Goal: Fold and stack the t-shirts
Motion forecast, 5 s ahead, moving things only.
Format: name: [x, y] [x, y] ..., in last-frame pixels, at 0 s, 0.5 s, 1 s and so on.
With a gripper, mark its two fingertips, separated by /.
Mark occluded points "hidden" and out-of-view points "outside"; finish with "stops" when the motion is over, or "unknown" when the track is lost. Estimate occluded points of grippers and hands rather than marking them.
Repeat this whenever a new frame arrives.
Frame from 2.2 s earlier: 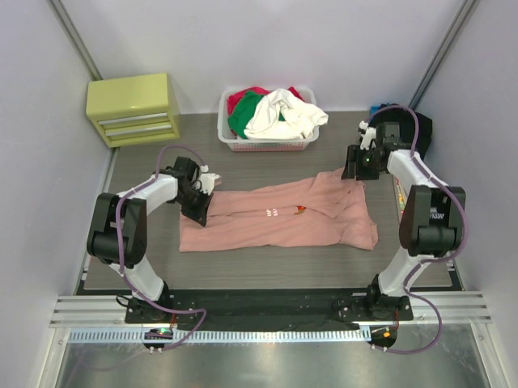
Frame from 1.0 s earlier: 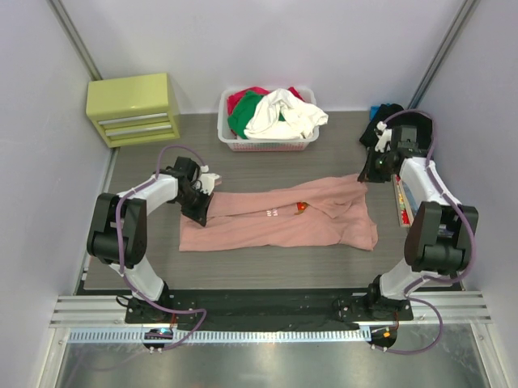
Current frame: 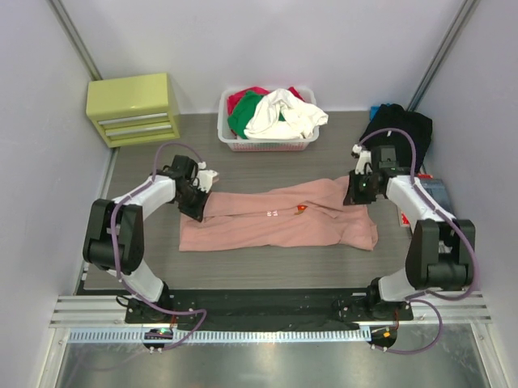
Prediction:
robot's left gripper: [202, 220]/[202, 220] [199, 219]/[199, 219] [197, 213]/[197, 213] [179, 207]/[180, 207] [166, 209]/[166, 209] [190, 210]/[190, 210] [210, 140]/[210, 140] [227, 151]/[227, 151] [221, 155]/[221, 155] [236, 107]/[236, 107] [239, 139]/[239, 139]
robot's right gripper: [345, 203]/[345, 203] [338, 211]/[338, 211] [342, 203]/[342, 203] [360, 190]/[360, 190] [371, 202]/[371, 202] [341, 204]/[341, 204] [327, 142]/[327, 142] [302, 151]/[302, 151] [312, 158]/[312, 158] [352, 190]/[352, 190] [350, 194]/[350, 194]

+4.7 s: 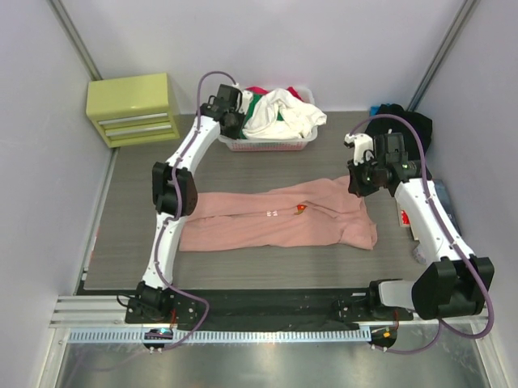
white laundry basket of clothes: [266, 120] [266, 127] [250, 138] [225, 148] [200, 163] [189, 169] [183, 173] [176, 169] [169, 162] [136, 168] [128, 171]
robot's left gripper: [238, 136]/[238, 136] [237, 147]/[237, 147] [219, 164]/[219, 164] [180, 164]/[180, 164] [154, 184]/[154, 184] [144, 196]/[144, 196] [137, 159]/[137, 159] [186, 173]/[186, 173] [175, 161]/[175, 161] [124, 175]/[124, 175] [118, 184]/[118, 184]
robot's right gripper: [350, 190]/[350, 190] [350, 195]/[350, 195] [347, 197]/[347, 197] [350, 201]/[350, 201] [349, 202]/[349, 202] [348, 204]/[348, 204] [345, 209]/[345, 209] [345, 209]/[345, 209] [345, 211]/[345, 211] [344, 211]/[344, 211] [349, 208]/[349, 208]

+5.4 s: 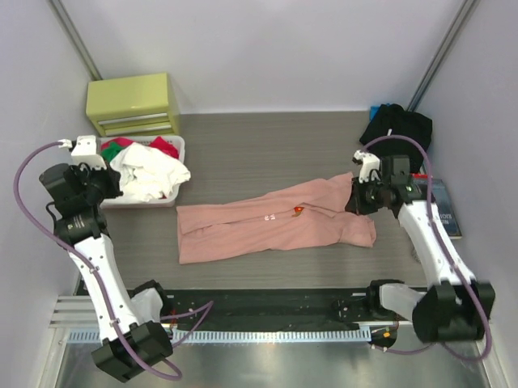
pink t-shirt: [284, 221] [284, 221] [283, 214] [283, 207] [277, 203] [267, 202] [271, 203] [285, 202] stops
robot's left gripper: [119, 173]/[119, 173] [143, 195]/[143, 195] [143, 195]/[143, 195] [142, 196]/[142, 196] [141, 197]/[141, 197] [141, 200]/[141, 200] [141, 201]/[141, 201] [142, 202]/[142, 202] [144, 206]/[144, 206] [142, 205]/[142, 205] [185, 193]/[185, 193]
robot's right gripper: [346, 208]/[346, 208] [326, 195]/[326, 195] [329, 207]/[329, 207] [324, 186]/[324, 186] [316, 160]/[316, 160] [278, 166]/[278, 166] [292, 164]/[292, 164] [322, 158]/[322, 158] [325, 160]/[325, 160] [342, 135]/[342, 135] [346, 177]/[346, 177]

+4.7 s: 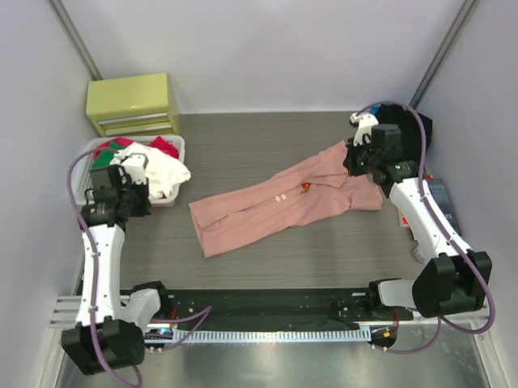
pink t-shirt: [287, 200] [287, 200] [287, 200] [286, 200] [285, 196] [284, 192] [270, 198] [256, 204] [252, 207] stops
robot's left gripper: [150, 203]/[150, 203] [198, 197]/[198, 197] [212, 212]/[212, 212] [216, 232]/[216, 232] [220, 228]/[220, 228] [230, 235]/[231, 235] [248, 248]/[248, 248] [247, 246]/[247, 246] [242, 242]/[242, 242] [229, 207]/[229, 207] [150, 163]/[150, 163]
robot's right gripper: [345, 163]/[345, 163] [346, 177]/[346, 177] [344, 184]/[344, 184] [339, 190]/[339, 190] [329, 179]/[329, 179] [318, 161]/[318, 161] [277, 159]/[277, 159] [270, 162]/[270, 162] [284, 160]/[284, 160] [305, 189]/[305, 189] [303, 213]/[303, 213]

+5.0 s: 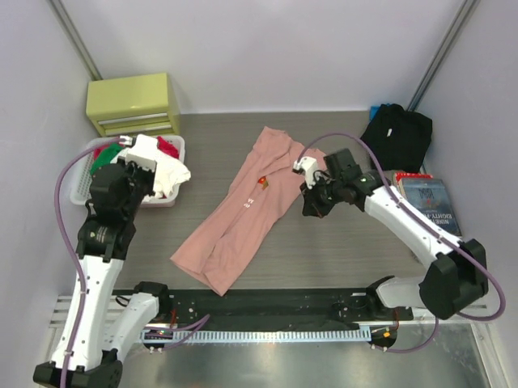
pink t-shirt: [252, 207] [252, 207] [252, 207] [252, 207] [252, 212] [259, 216] [265, 217] stops
robot's left gripper: [150, 164]/[150, 164] [135, 182]/[135, 182] [137, 184]/[137, 184] [147, 199]/[147, 199] [148, 199]/[148, 199] [149, 196]/[149, 196] [149, 194]/[149, 194] [152, 195]/[152, 195] [192, 200]/[192, 200] [242, 228]/[242, 228] [259, 245]/[259, 245]
robot's right gripper: [303, 213]/[303, 213] [260, 230]/[260, 230] [234, 248]/[234, 248] [226, 251]/[226, 251] [234, 263]/[234, 263] [260, 268]/[260, 268] [284, 257]/[284, 257] [296, 217]/[296, 217] [289, 184]/[289, 184] [286, 145]/[286, 145] [288, 161]/[288, 161]

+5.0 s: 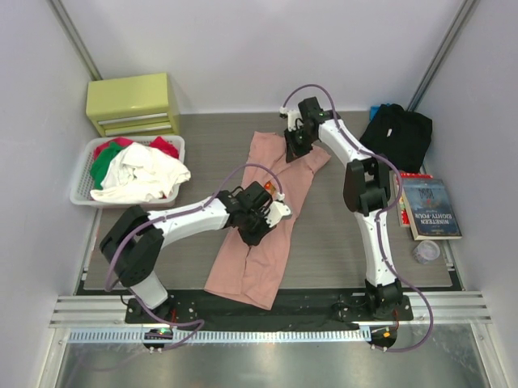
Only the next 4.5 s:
pink t-shirt: [265, 217] [266, 217] [273, 213] [280, 210] stops
robot's left gripper: [258, 244]/[258, 244] [266, 246]/[266, 247] [270, 245]/[271, 245] [295, 236]/[295, 236] [288, 233]/[288, 233] [264, 196]/[264, 196] [153, 175]/[169, 181] [130, 186]/[147, 188] stops
robot's right gripper: [288, 161]/[288, 161] [287, 168]/[287, 168] [280, 158]/[280, 158] [280, 156]/[280, 156] [283, 156]/[283, 156] [295, 152]/[295, 152] [304, 220]/[311, 216] [274, 217]/[280, 211] [268, 207]/[274, 203] [266, 203]/[272, 199]

